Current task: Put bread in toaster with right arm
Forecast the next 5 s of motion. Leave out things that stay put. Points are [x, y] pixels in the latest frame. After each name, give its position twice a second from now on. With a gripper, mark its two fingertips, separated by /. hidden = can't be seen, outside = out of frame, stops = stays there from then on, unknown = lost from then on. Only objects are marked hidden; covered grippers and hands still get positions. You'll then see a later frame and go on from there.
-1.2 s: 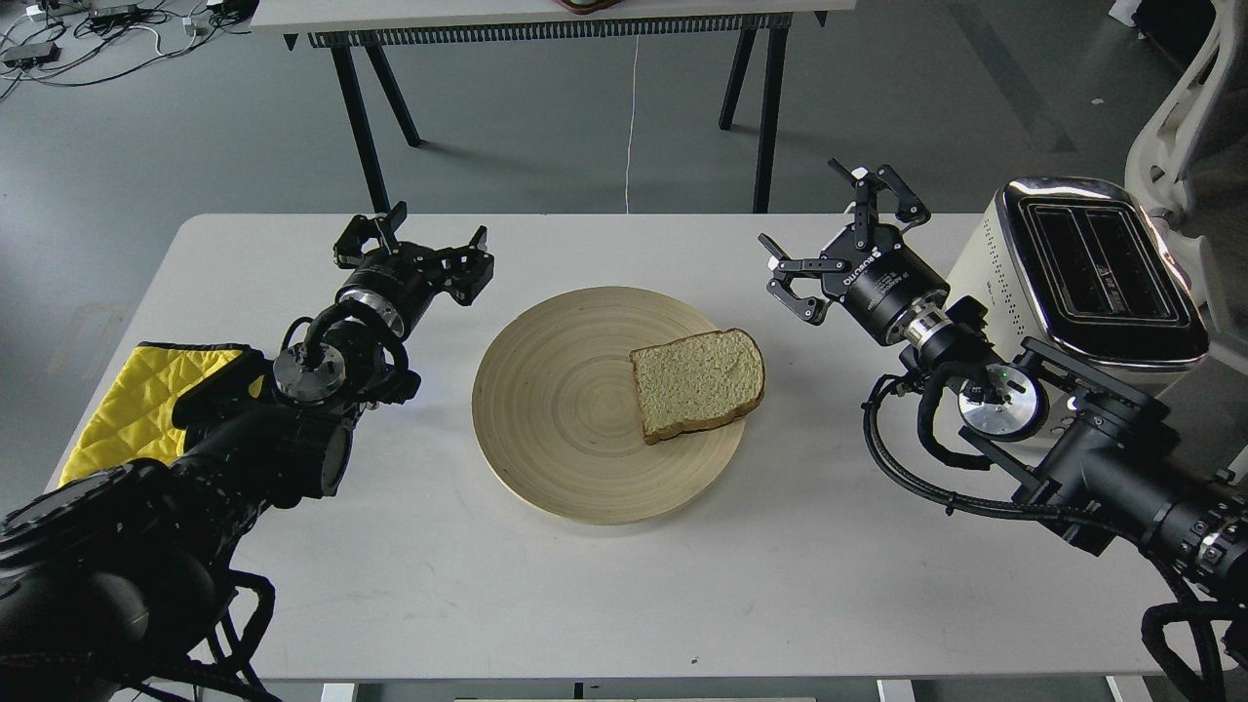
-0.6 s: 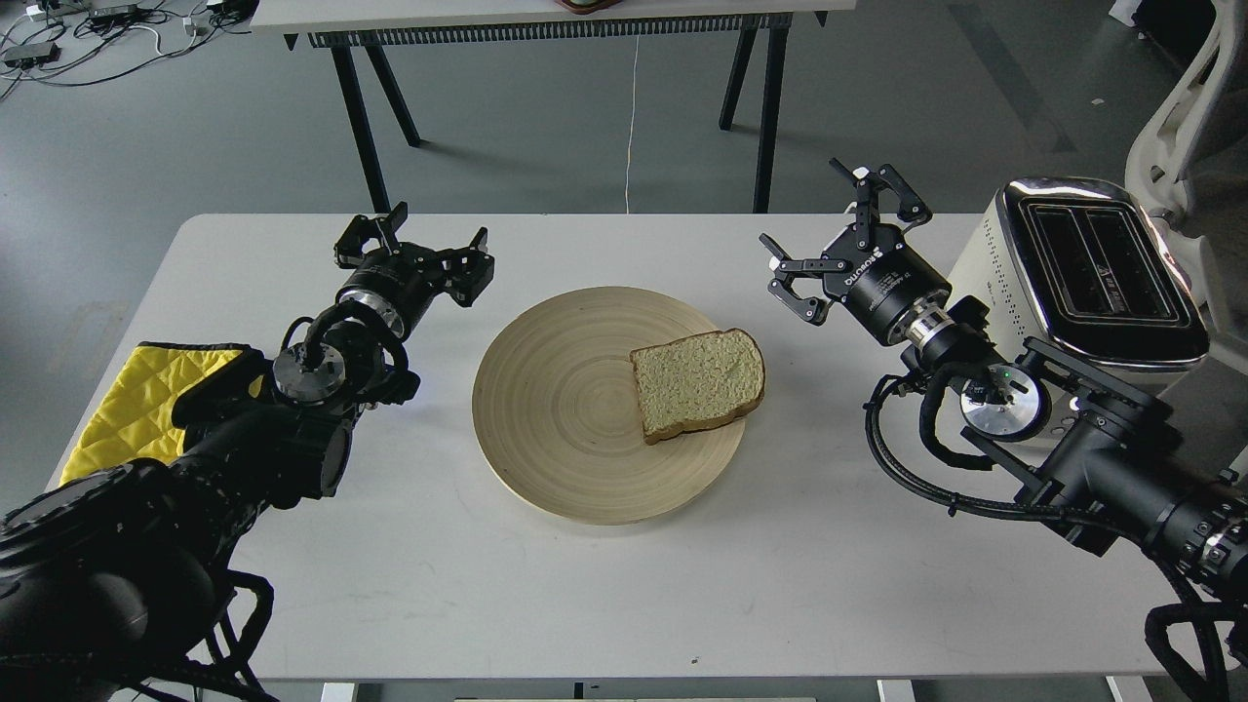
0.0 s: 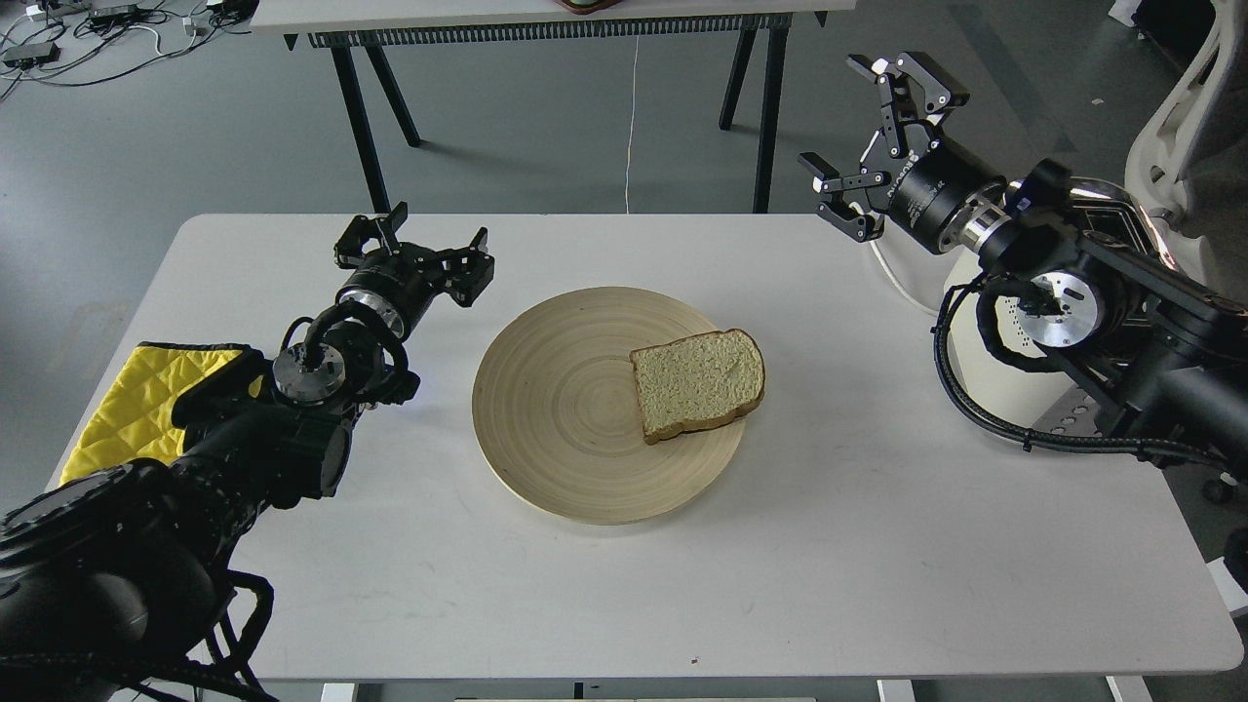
slice of bread: [696, 382] [696, 382] [696, 382] [696, 382] [696, 382] [696, 382] [695, 371] [720, 276] [856, 132] [1083, 84] [1154, 150]
robot's right gripper: [856, 65]/[807, 153] [808, 198]/[823, 263] [786, 283]/[816, 336] [750, 323]/[784, 363] [750, 338]/[773, 362] [752, 341]/[767, 357] [756, 340]/[756, 341] [741, 265]/[741, 265] [954, 55]/[954, 55] outside outside

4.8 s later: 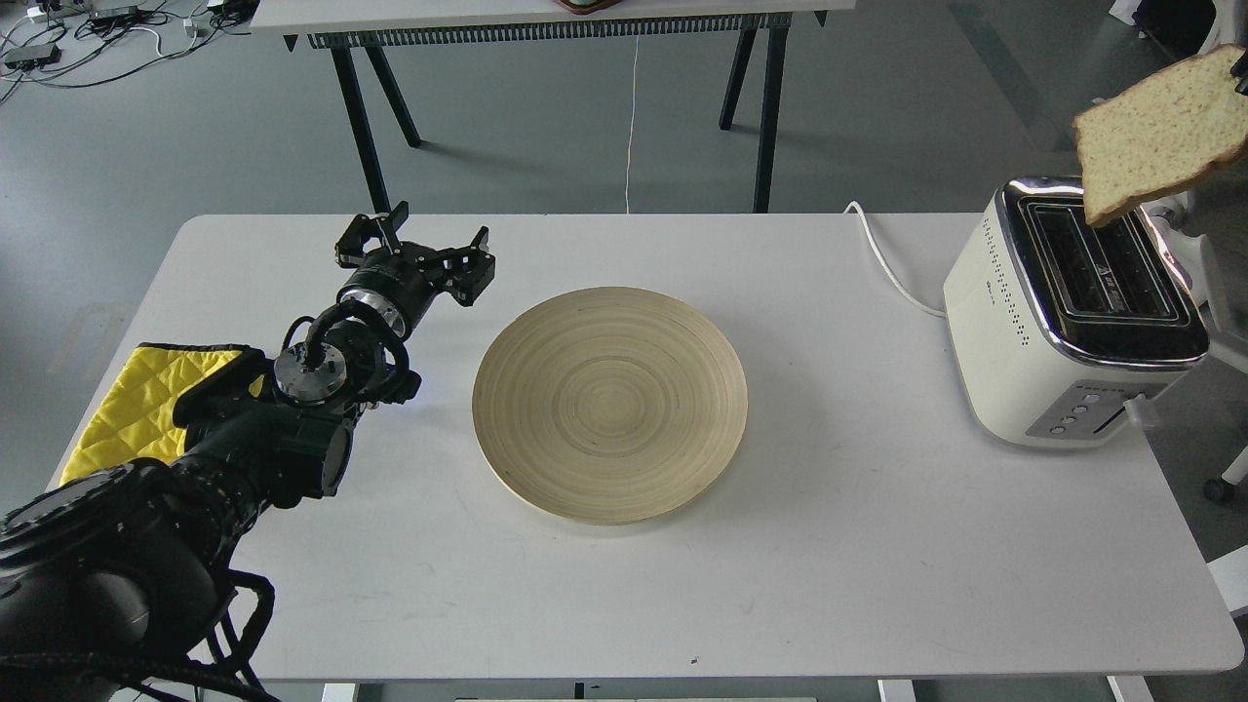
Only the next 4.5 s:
slice of bread: [1160, 133] [1141, 191] [1147, 197] [1139, 220] [1122, 247] [1104, 257] [1088, 259] stops
robot's right gripper: outside [1230, 120]/[1230, 120] [1235, 125]/[1236, 125] [1224, 149]/[1225, 150] [1192, 190]/[1197, 191] [1095, 193]/[1179, 221] [1043, 43]/[1092, 108] [887, 30]/[845, 129] [905, 142]/[841, 210] [883, 160]/[820, 227]

